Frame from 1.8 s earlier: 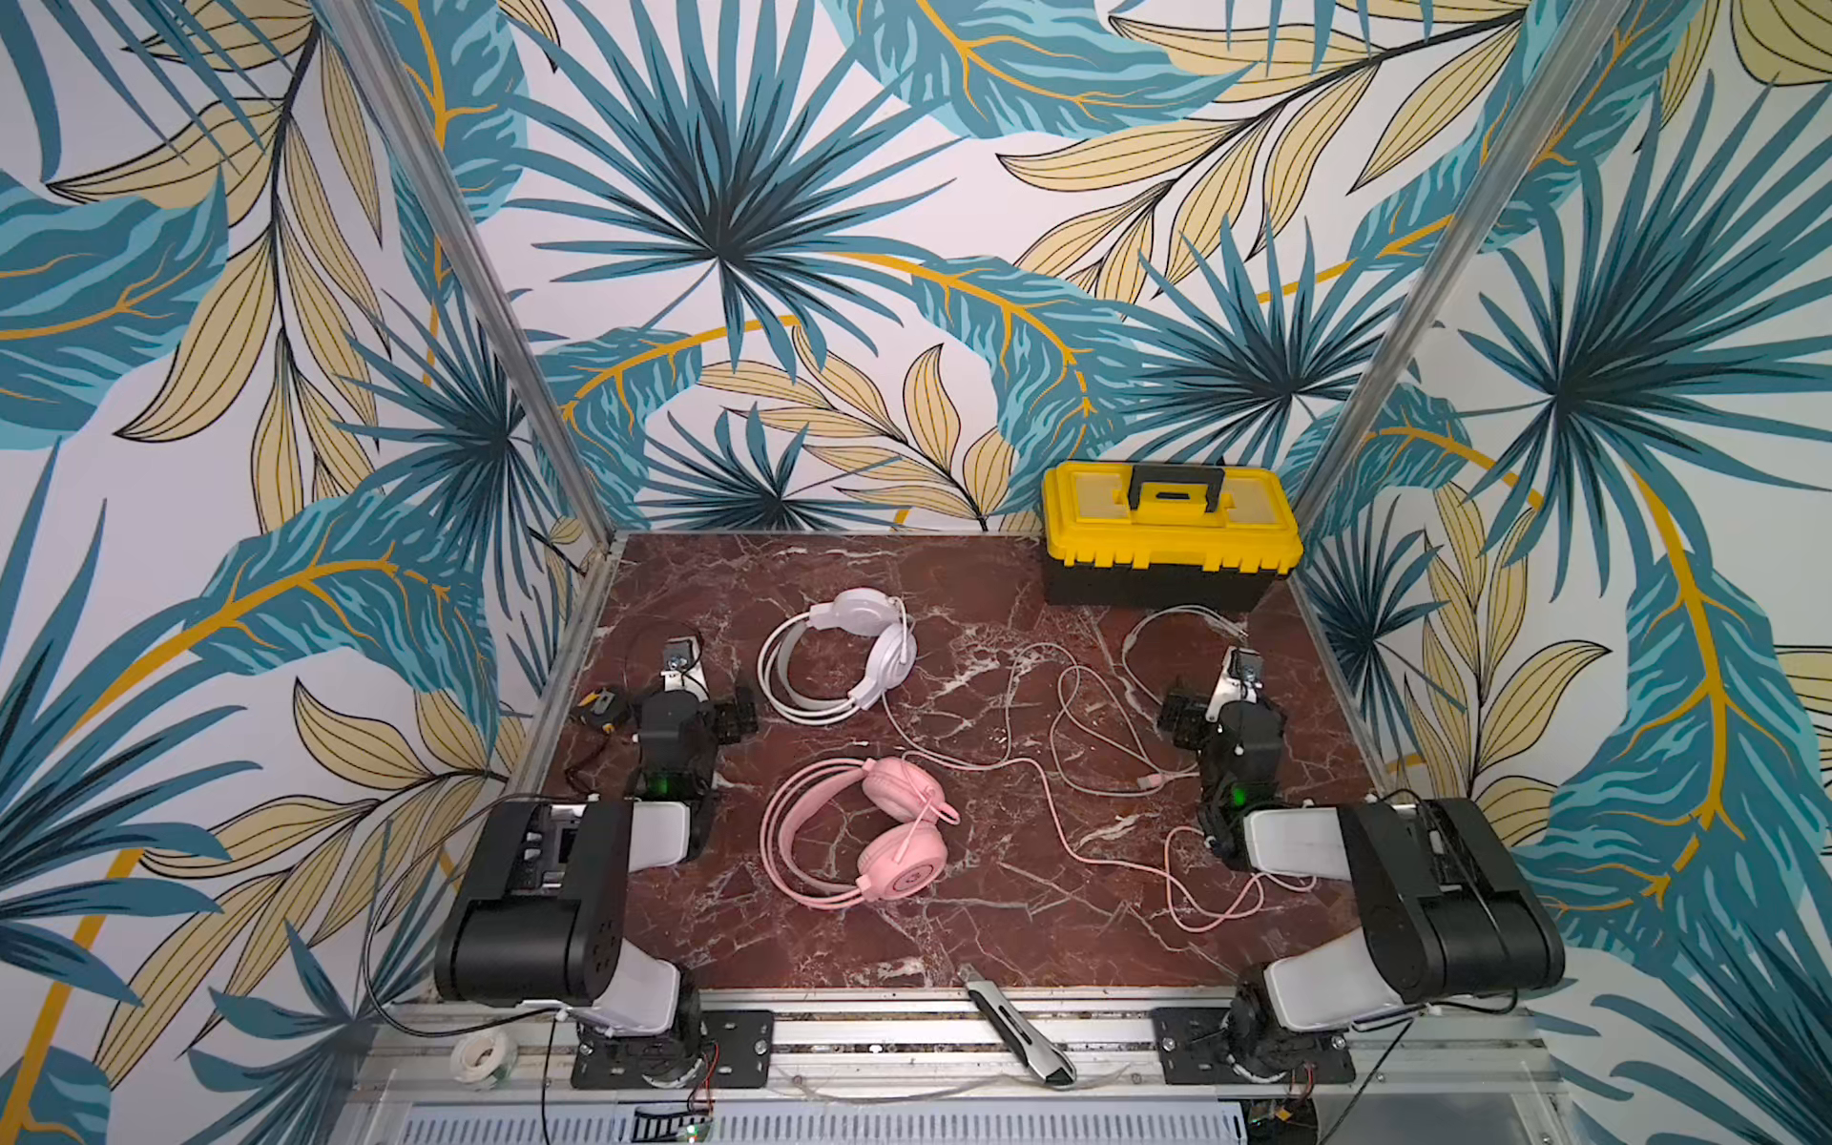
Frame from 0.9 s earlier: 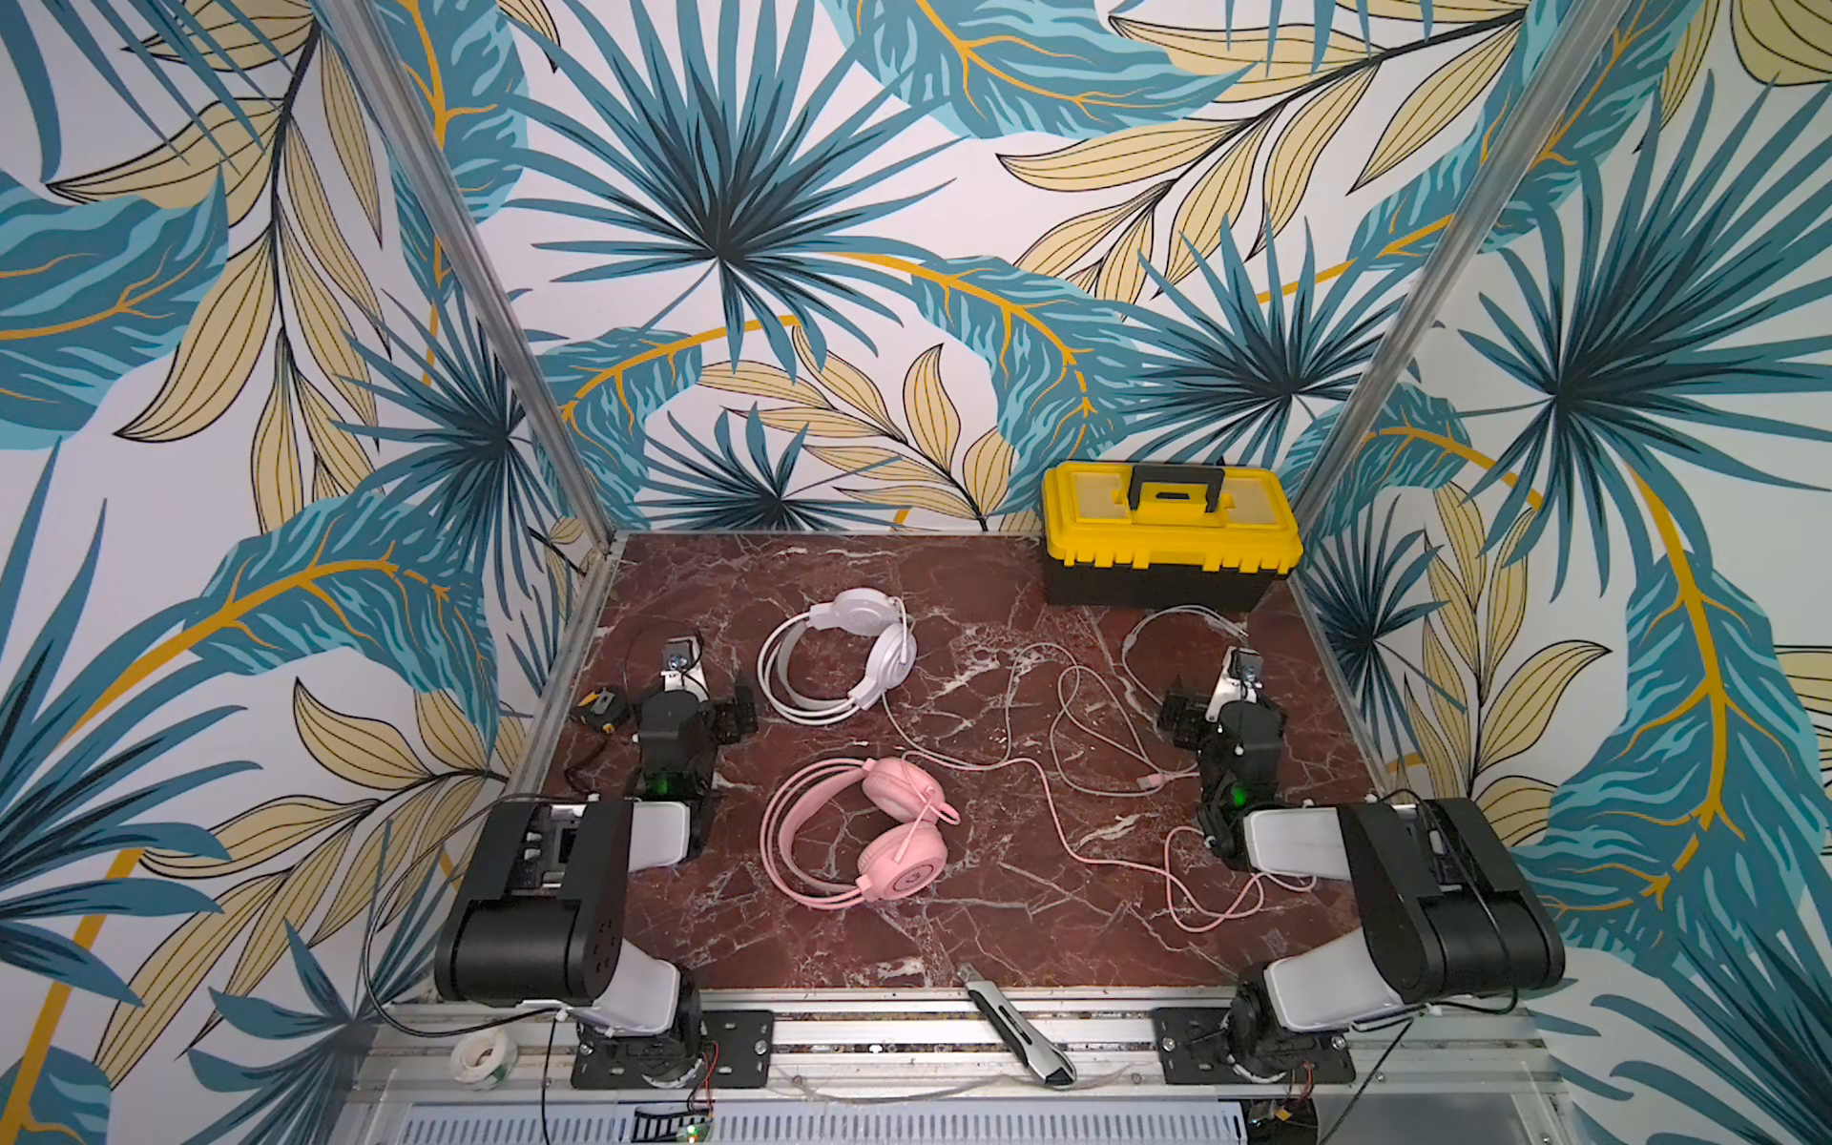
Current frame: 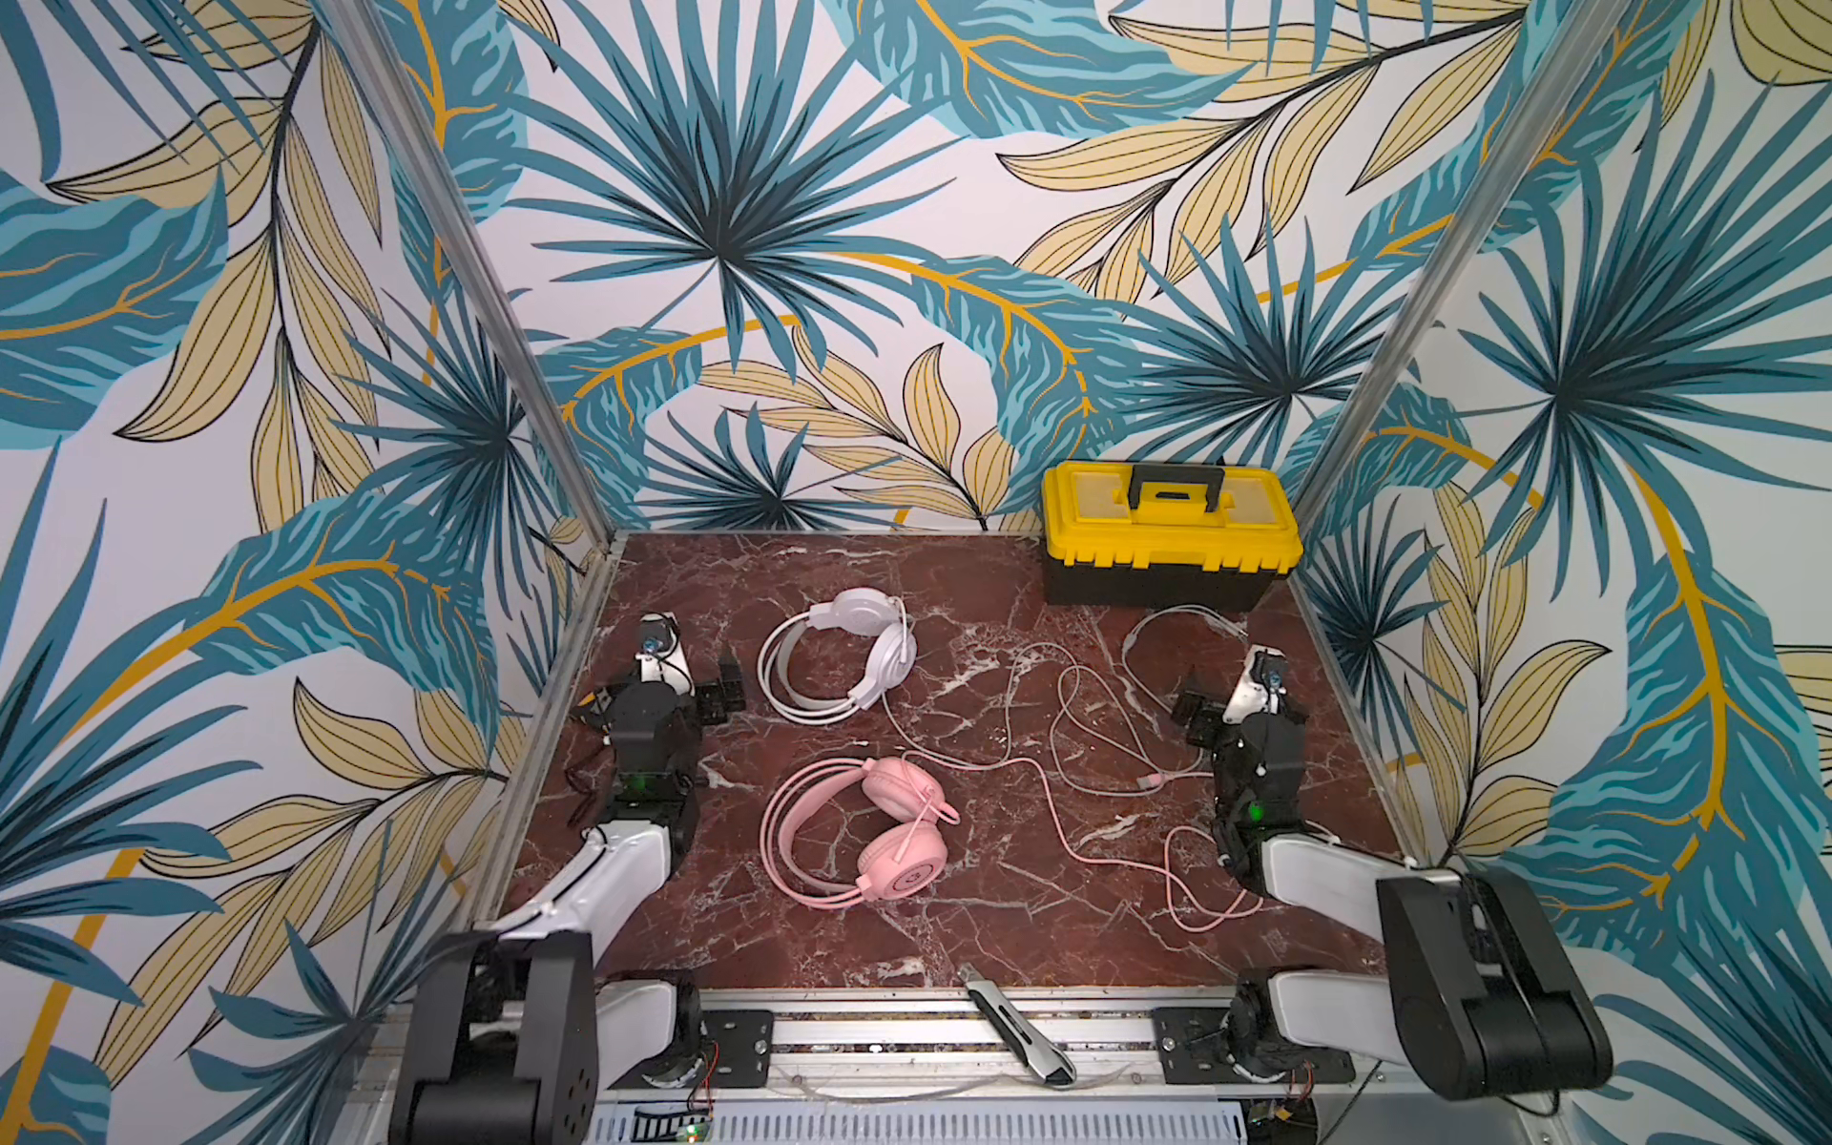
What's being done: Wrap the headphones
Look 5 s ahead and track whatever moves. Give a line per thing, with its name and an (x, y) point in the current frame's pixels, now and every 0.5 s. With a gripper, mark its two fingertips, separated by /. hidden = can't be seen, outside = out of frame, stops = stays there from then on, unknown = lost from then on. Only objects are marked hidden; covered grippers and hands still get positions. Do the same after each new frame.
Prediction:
left gripper: (595, 704)/(736, 690) (605, 669)/(736, 655) (651, 783)/(760, 734) (693, 844)/(799, 797) (718, 855)/(812, 814) (741, 861)/(820, 826) (747, 867)/(819, 835) stops
right gripper: (1179, 710)/(1297, 727) (1192, 672)/(1304, 687) (1161, 709)/(1266, 726) (1124, 733)/(1222, 745) (1114, 734)/(1209, 748) (1109, 733)/(1201, 750) stops

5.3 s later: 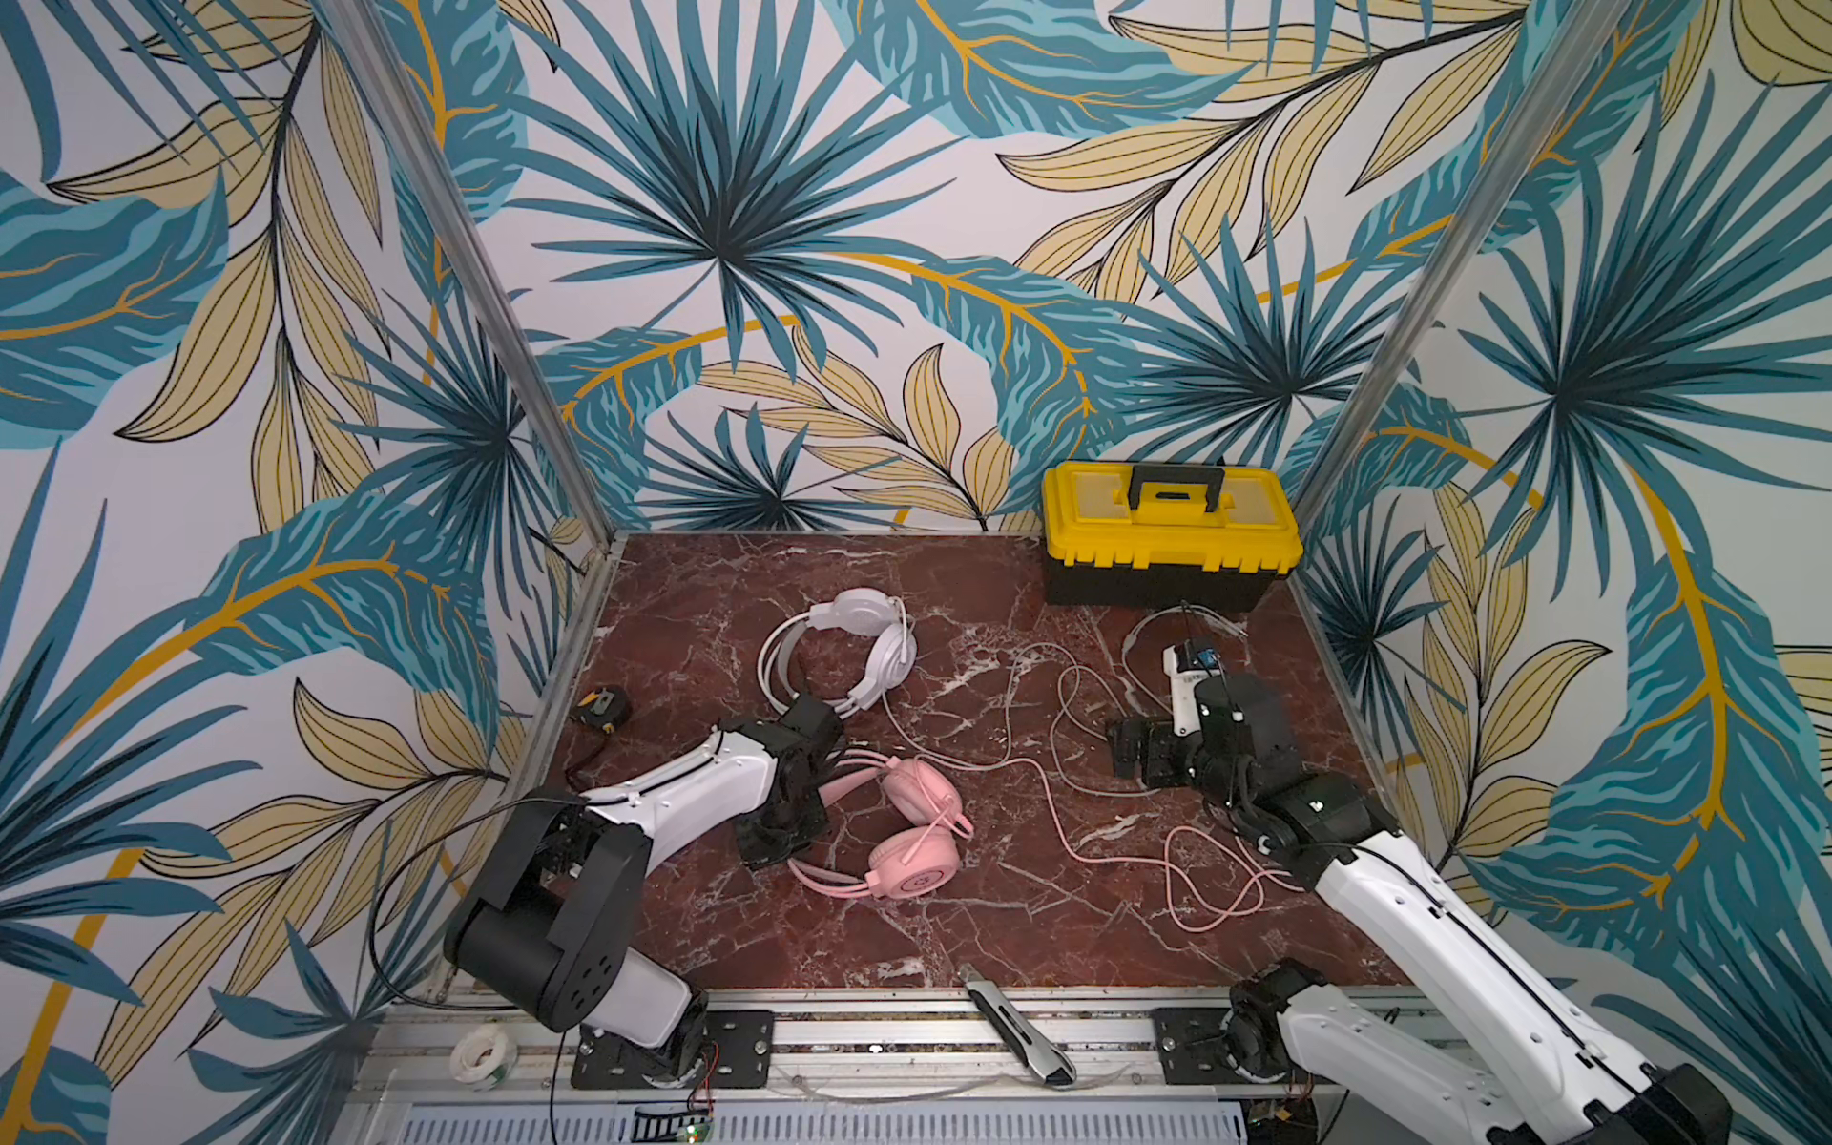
pink wired headphones: (879, 827) (893, 824) (911, 809) (927, 780) (931, 754) (936, 728) (936, 702) (929, 675) (927, 665) (923, 660) (915, 654)
left gripper: (761, 862)/(807, 836) (776, 844)/(814, 823) (795, 815)/(827, 800) (812, 779)/(839, 767) (815, 759)/(840, 746) (819, 739)/(841, 725) (821, 721)/(840, 707) (819, 707)/(836, 693) stops
right gripper: (1111, 744)/(1199, 761) (1107, 750)/(1192, 765) (1093, 756)/(1164, 773) (1068, 763)/(1115, 783) (1047, 767)/(1084, 787) (1026, 771)/(1052, 791) (1014, 776)/(1032, 793) (1016, 783)/(1028, 793) (1014, 793)/(1025, 802) (1018, 807)/(1029, 816) (1013, 830)/(1024, 839)

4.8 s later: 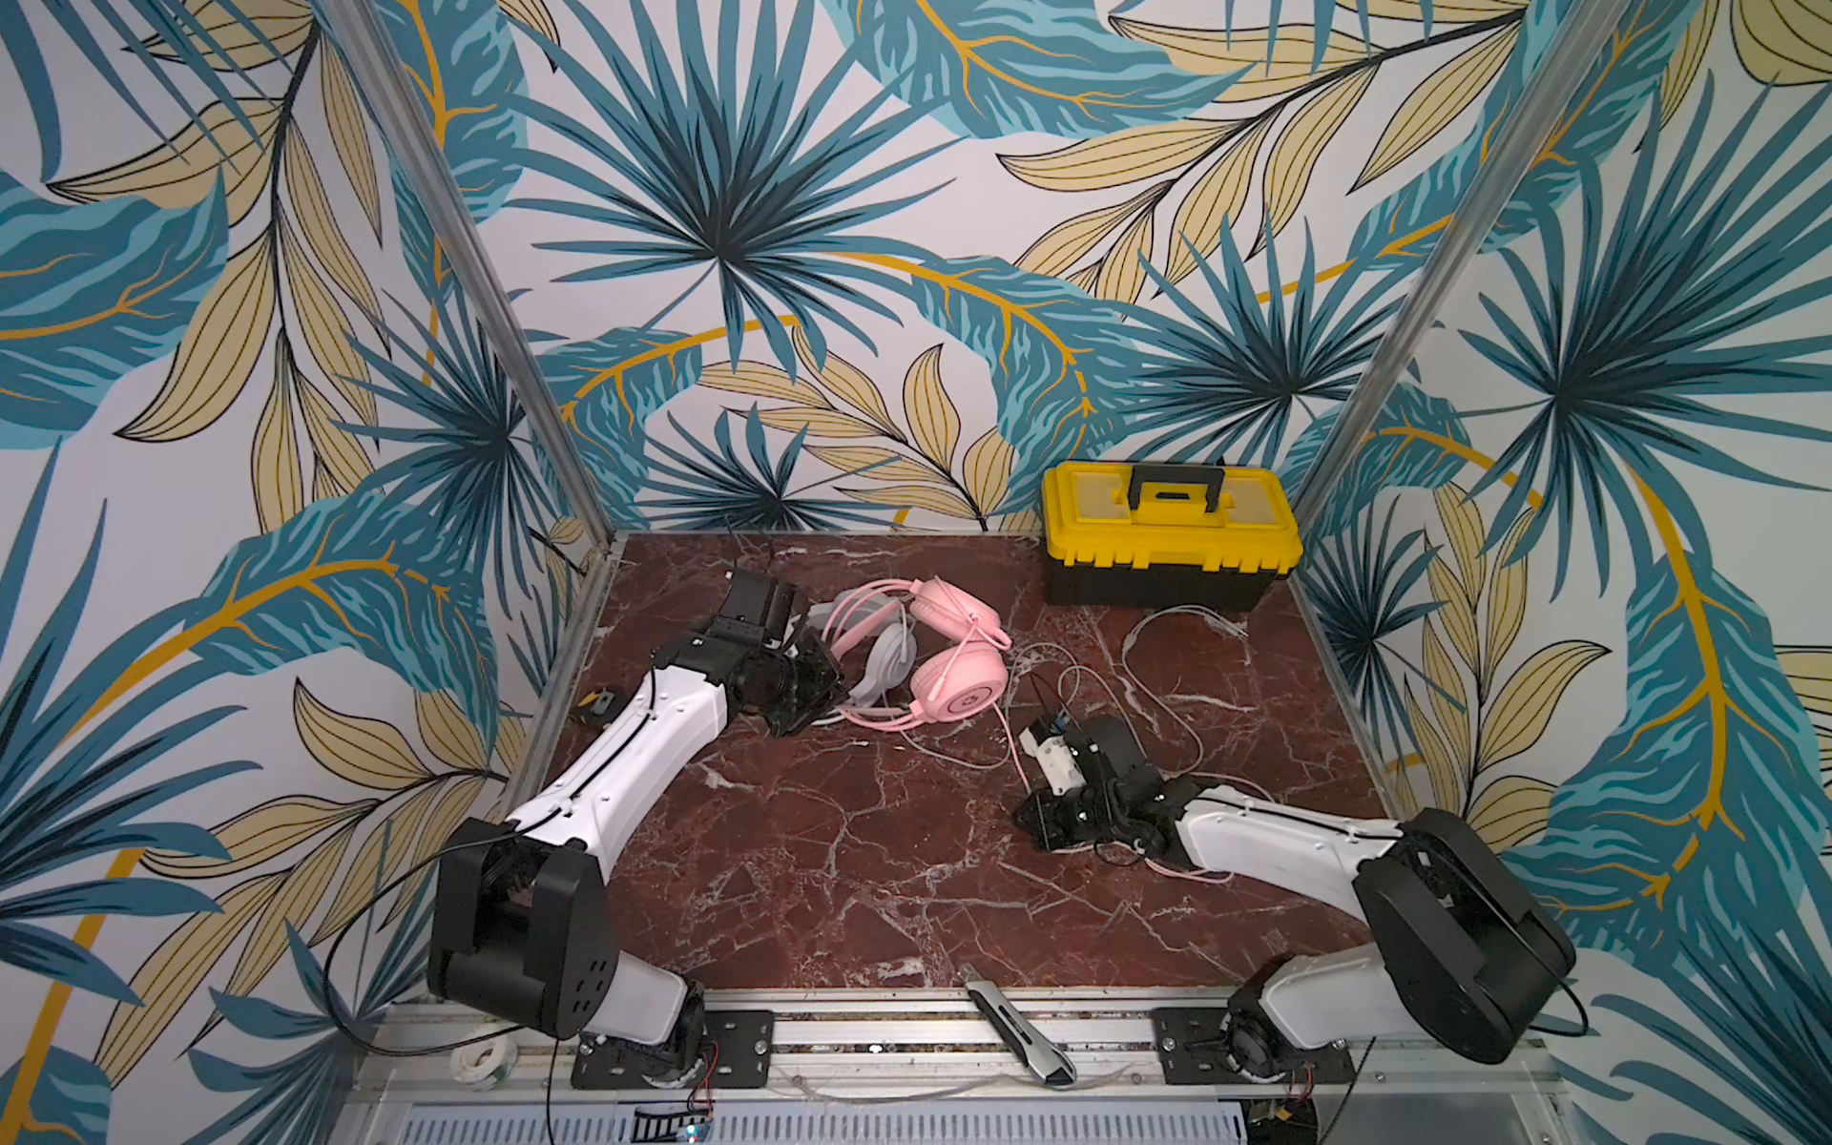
pink wired headphones: (919, 656) (910, 653) (905, 618) (905, 617) (905, 616) (905, 633) (907, 684) (919, 684) (919, 615) (919, 603) (915, 590)
left gripper: (816, 704)/(833, 690) (807, 704)/(824, 690) (810, 678)/(827, 664) (808, 677)/(825, 663) (805, 676)/(822, 662) (804, 681)/(821, 667) (801, 707)/(819, 696) (810, 701)/(827, 690) (821, 658)/(836, 644) stops
right gripper: (1016, 819)/(1028, 827) (1008, 847)/(1019, 856) (996, 853)/(1008, 862) (1006, 842)/(1017, 851) (1015, 832)/(1027, 840) (1045, 779)/(1056, 787) (1068, 707)/(1079, 716) (1022, 676)/(1033, 684) (979, 727)/(990, 736) (969, 762)/(980, 770) (960, 786)/(972, 795)

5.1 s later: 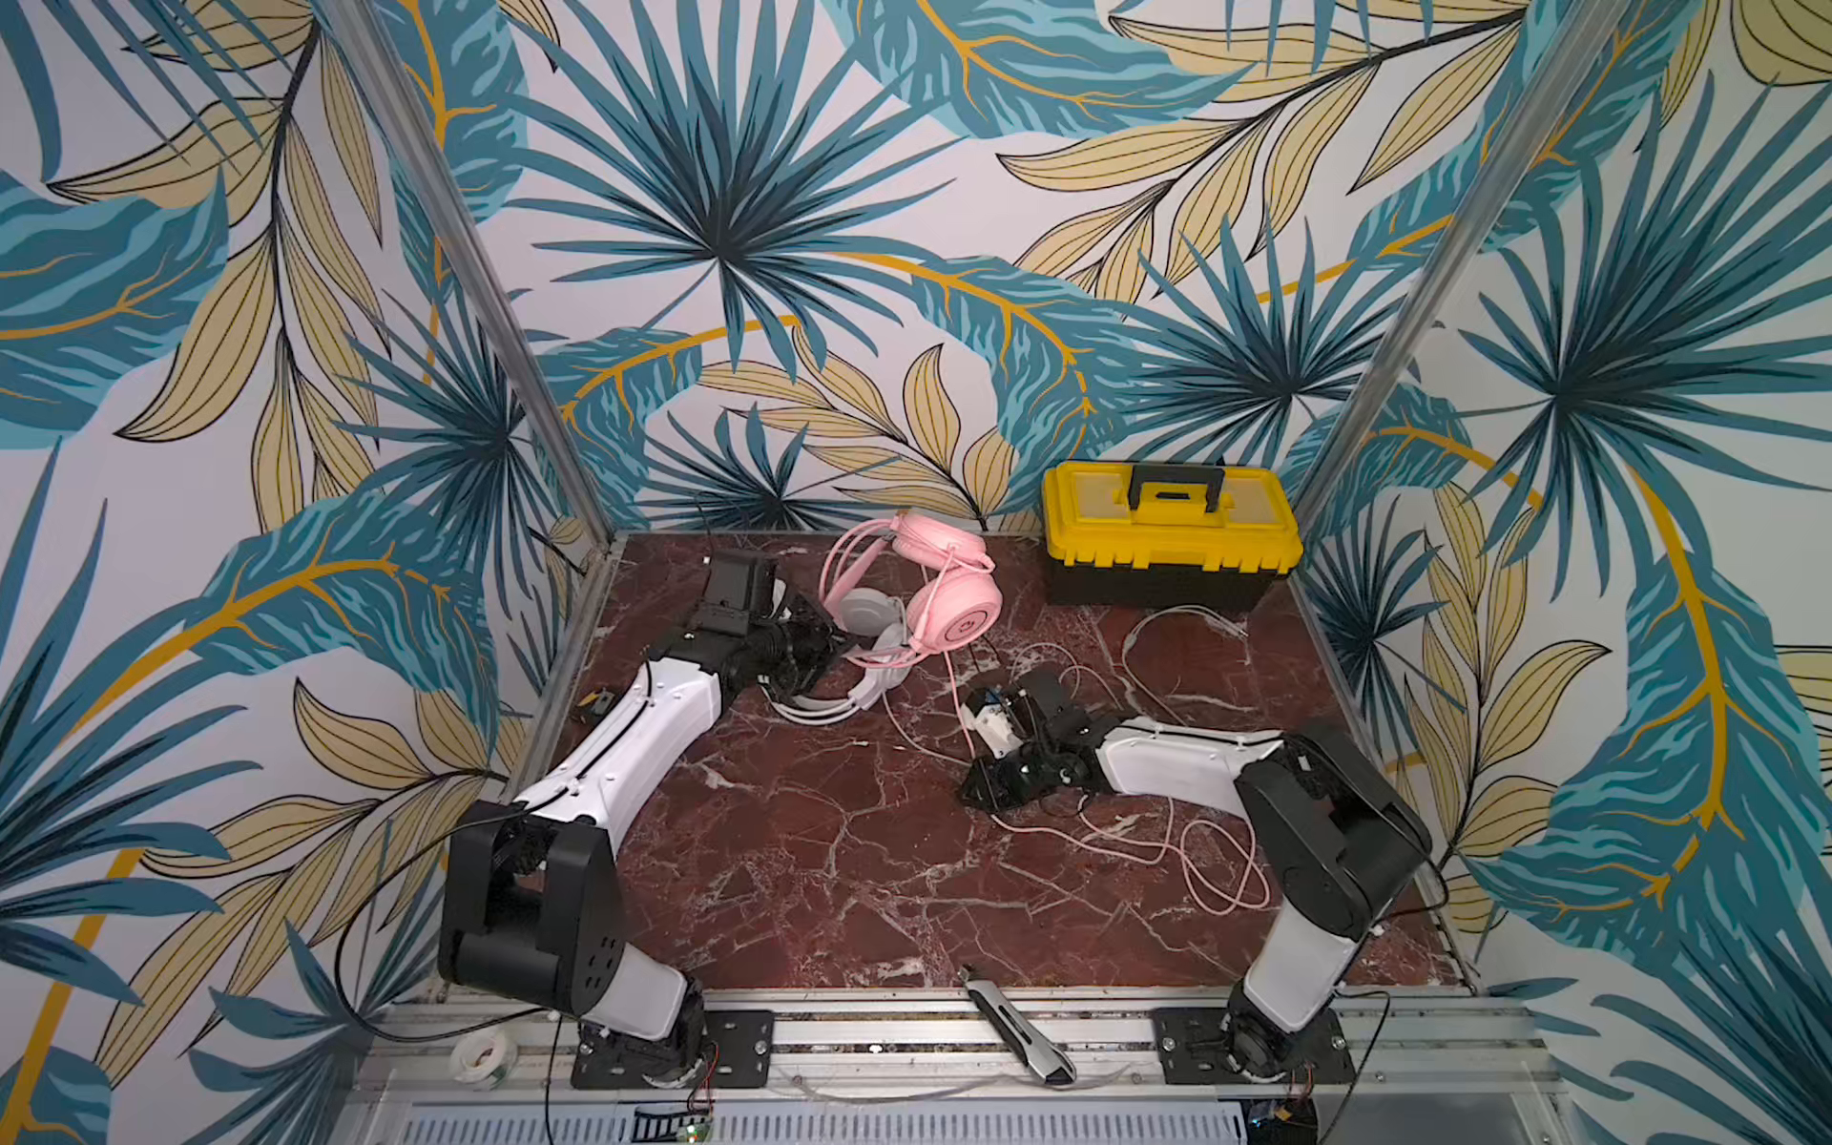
pink wired headphones: (913, 587) (910, 561) (902, 567) (906, 597) (913, 623) (906, 627) (890, 623) (876, 627) (890, 610) (916, 650) (935, 678)
left gripper: (821, 647)/(836, 633) (821, 627)/(836, 613) (810, 630)/(824, 615) (814, 648)/(828, 634) (823, 666)/(837, 652) (817, 673)/(832, 658) (802, 676)/(817, 662) (790, 684)/(804, 670) (807, 667)/(821, 653) (831, 692)/(845, 677) (842, 705)/(859, 693)
right gripper: (959, 790)/(970, 799) (956, 810)/(967, 819) (973, 847)/(985, 856) (975, 847)/(987, 856) (985, 830)/(996, 839) (1008, 817)/(1019, 826) (1026, 815)/(1037, 824) (1028, 813)/(1039, 822) (968, 861)/(979, 869) (942, 843)/(954, 851) (952, 767)/(963, 776)

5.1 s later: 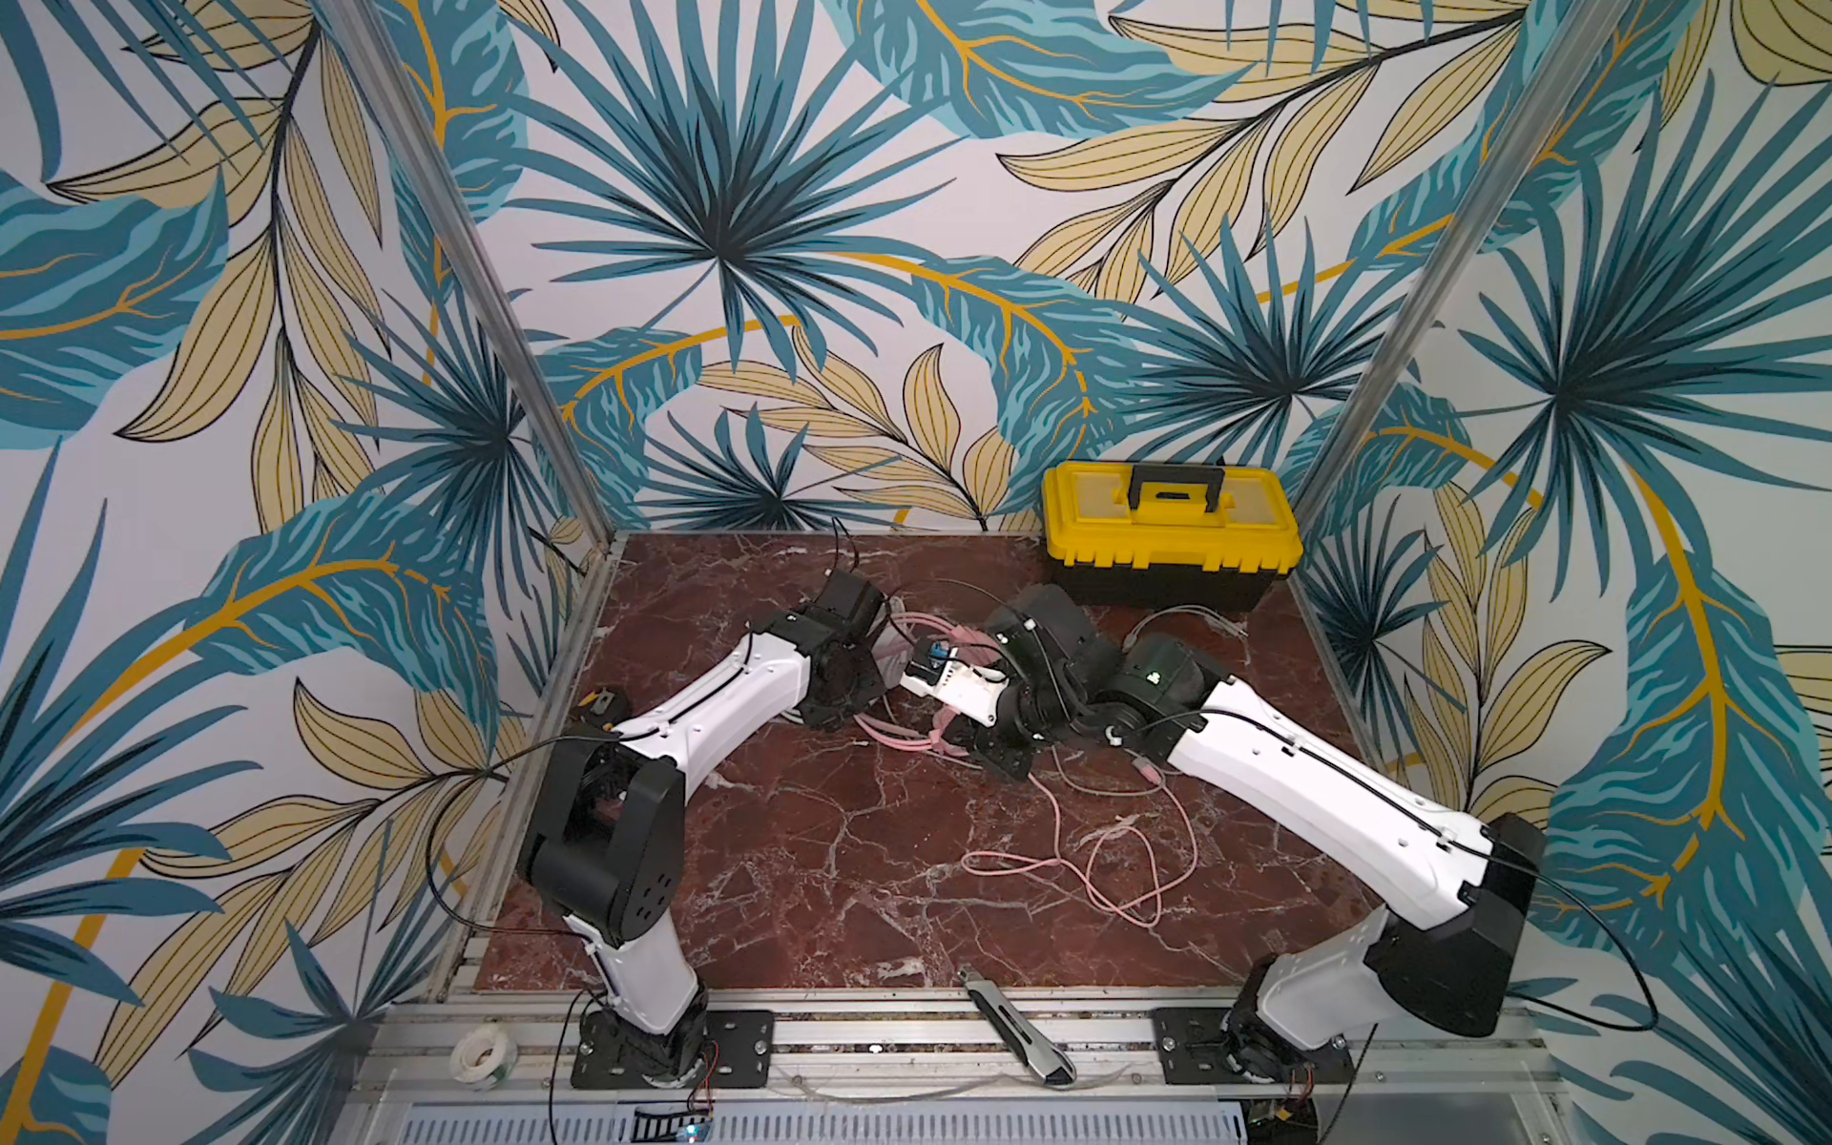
pink wired headphones: (939, 684) (947, 695) (950, 708) (953, 720) (949, 733) (939, 752) (920, 779) (903, 804) stops
left gripper: (844, 707)/(862, 696) (852, 706)/(869, 695) (854, 710)/(871, 698) (856, 712)/(873, 701) (849, 722)/(866, 711) (834, 749)/(852, 737) (814, 787)/(835, 776) (799, 817)/(825, 804) stops
right gripper: (956, 744)/(967, 753) (970, 718)/(981, 727) (981, 689)/(992, 698) (989, 662)/(1001, 671) (990, 668)/(1002, 676) (994, 698)/(1006, 707) (1003, 727)/(1015, 735) (1009, 733)/(1020, 741) (1011, 733)/(1022, 741) (1012, 734)/(1024, 743) (1021, 740)/(1034, 753)

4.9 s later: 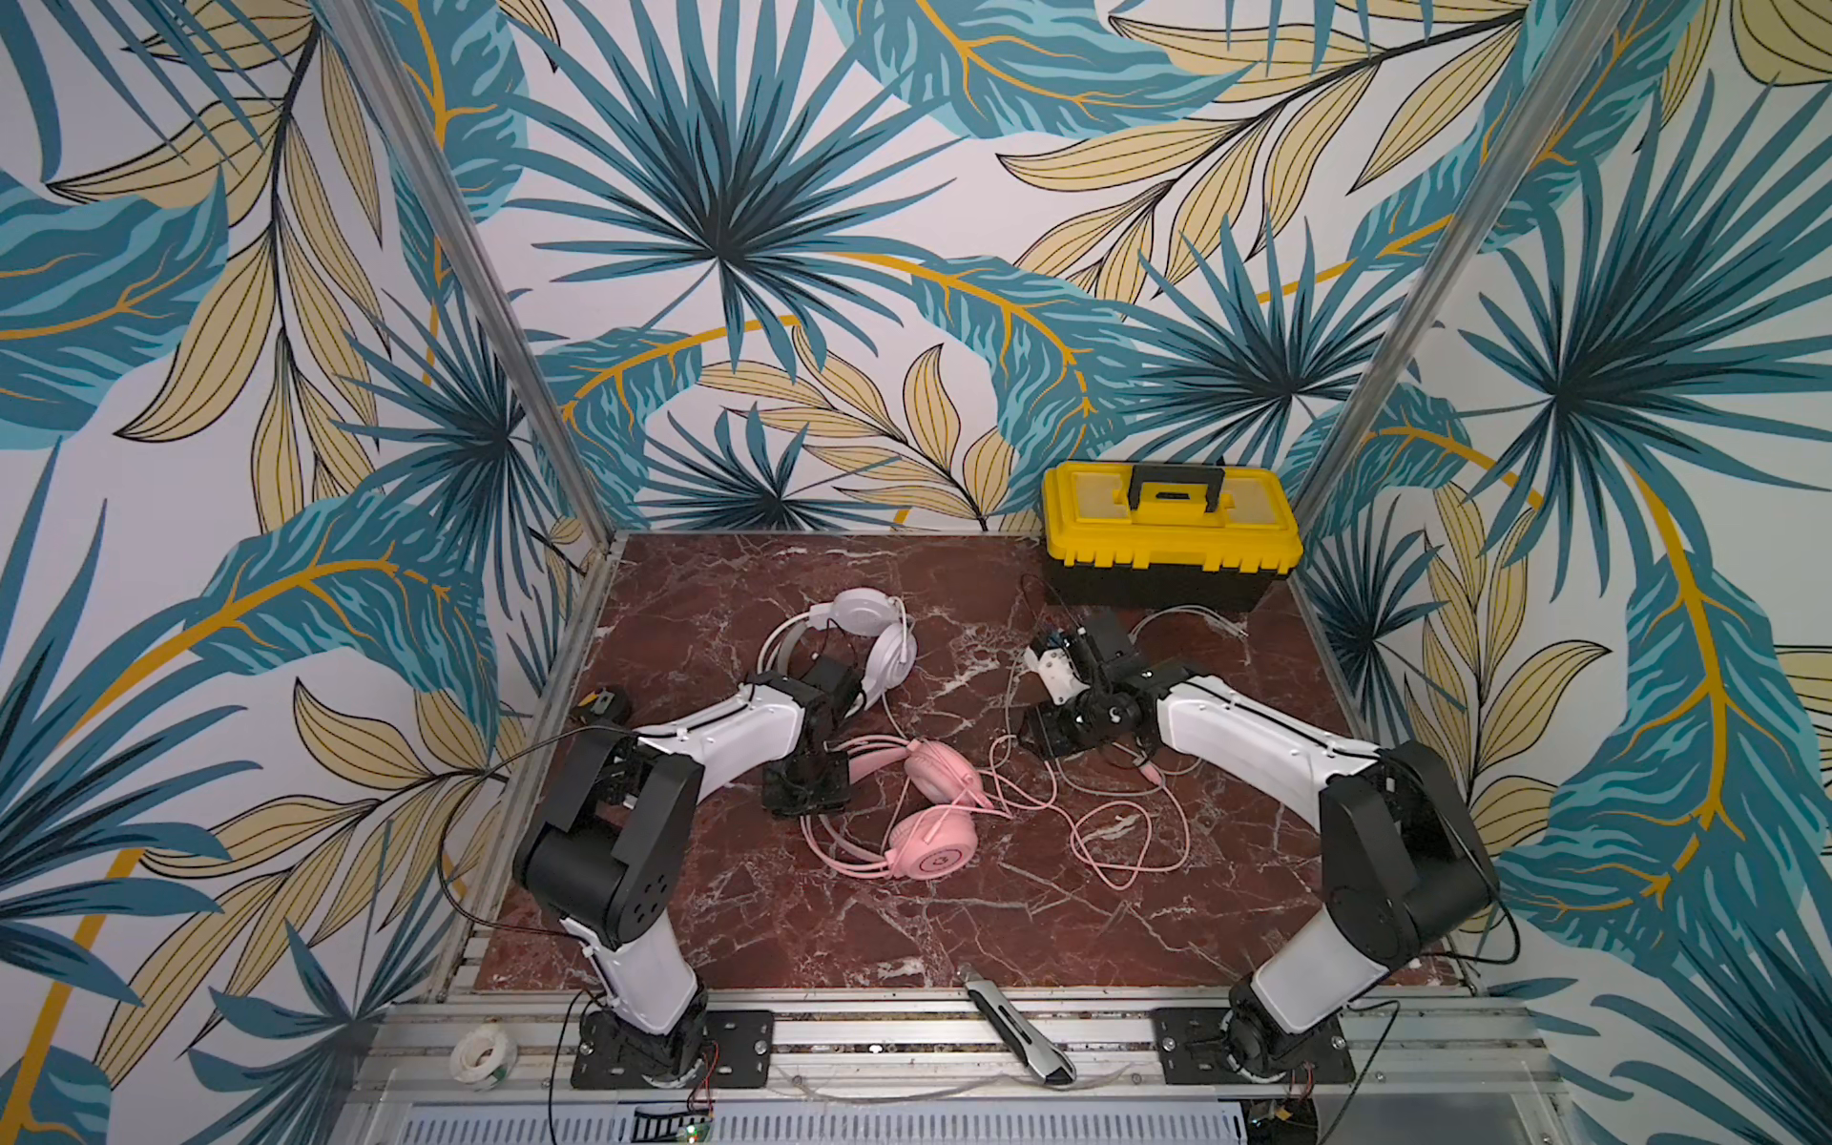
right gripper: (1019, 739)/(1030, 750) (1030, 747)/(1048, 764) (1039, 768)/(1070, 798) (1029, 815)/(1068, 849) (1008, 823)/(1047, 860) (993, 818)/(1033, 855) (989, 812)/(1030, 851) (1000, 812)/(1040, 854) (1005, 818)/(1047, 862) stops

